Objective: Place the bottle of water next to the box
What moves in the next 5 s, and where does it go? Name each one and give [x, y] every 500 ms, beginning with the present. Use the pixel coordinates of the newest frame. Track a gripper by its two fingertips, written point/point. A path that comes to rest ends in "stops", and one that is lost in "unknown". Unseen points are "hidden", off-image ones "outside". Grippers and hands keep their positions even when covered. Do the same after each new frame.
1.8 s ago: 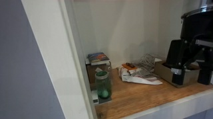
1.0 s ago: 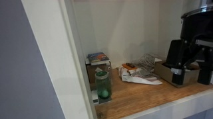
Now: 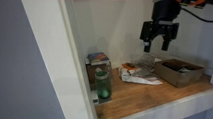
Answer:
gripper: [163, 50]/[147, 52] [132, 42]/[120, 44] [123, 45]/[112, 48] [122, 44]/[111, 47] [117, 50]/[107, 53] [112, 56]/[103, 59] [112, 59]/[103, 62] [111, 61]/[103, 64] [111, 63]/[104, 66] [110, 64]/[106, 66] [109, 63]/[106, 64]

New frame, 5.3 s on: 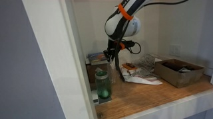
clear plastic water bottle: [111, 72] [125, 73] [139, 81] [142, 80] [150, 78] [162, 75] [167, 74] [165, 73] [161, 71] stops
gripper: [111, 61]/[108, 62] [124, 60]/[120, 61] [140, 66]/[136, 67] [141, 66]/[136, 67] [152, 64]/[147, 65] [163, 62]/[158, 62] [168, 61]/[163, 62] [167, 61]/[162, 61] [164, 61]/[159, 60] [163, 60]/[158, 60] [164, 62]/[156, 62]

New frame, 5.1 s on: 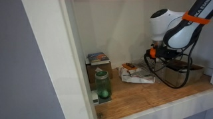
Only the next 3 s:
gripper: [165, 63]/[156, 62] [168, 66]/[153, 65] [168, 68]/[153, 67] [164, 66]/[149, 66] [158, 59]/[144, 60] [154, 55]/[141, 56] [154, 52]/[141, 54]

